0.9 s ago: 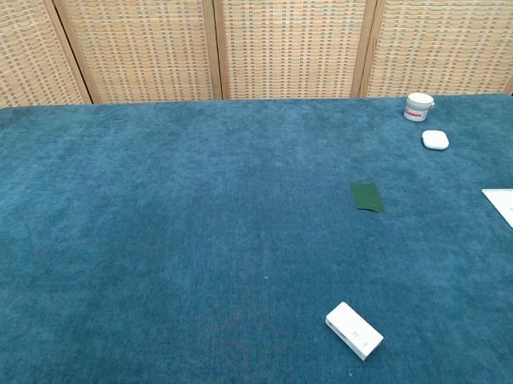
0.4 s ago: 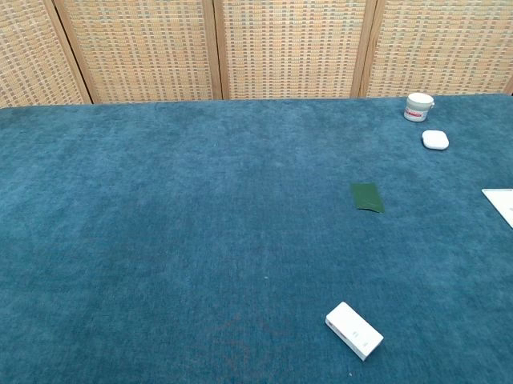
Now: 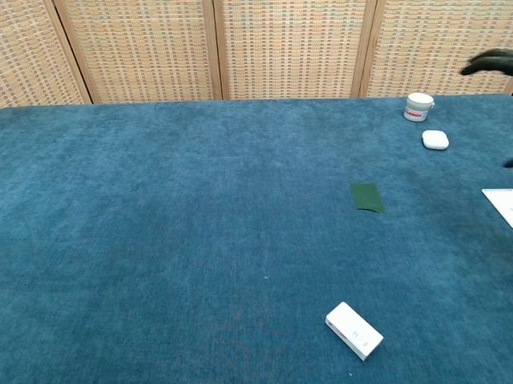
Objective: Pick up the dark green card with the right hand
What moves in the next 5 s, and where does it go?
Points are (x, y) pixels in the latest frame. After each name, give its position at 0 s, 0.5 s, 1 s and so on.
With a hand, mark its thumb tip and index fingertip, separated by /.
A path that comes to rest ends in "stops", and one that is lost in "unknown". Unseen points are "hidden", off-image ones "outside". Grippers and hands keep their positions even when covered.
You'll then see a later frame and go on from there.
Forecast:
right robot hand: (503, 166)/(462, 73) (385, 186)/(345, 117) (352, 209)/(315, 144) (359, 216)/(326, 156) (365, 220)/(333, 162) (368, 207)/(339, 150) (375, 179)/(348, 122) (372, 205)/(348, 158) (369, 208)/(352, 172) (366, 200)/(357, 183) (366, 194)/(359, 183)

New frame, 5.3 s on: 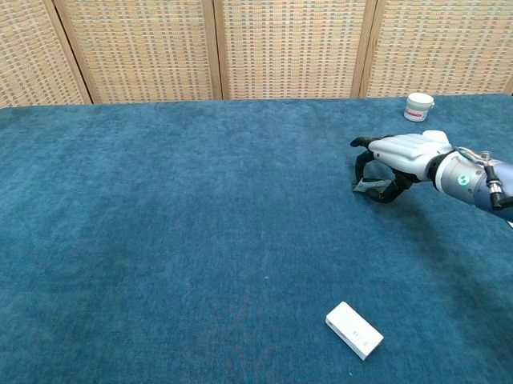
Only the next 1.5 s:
dark green card: (372, 186) (371, 178) (374, 153) (392, 74)
right robot hand: (367, 191)/(359, 182) (369, 184)/(369, 167) (372, 156)/(373, 140) (390, 75)/(392, 58)

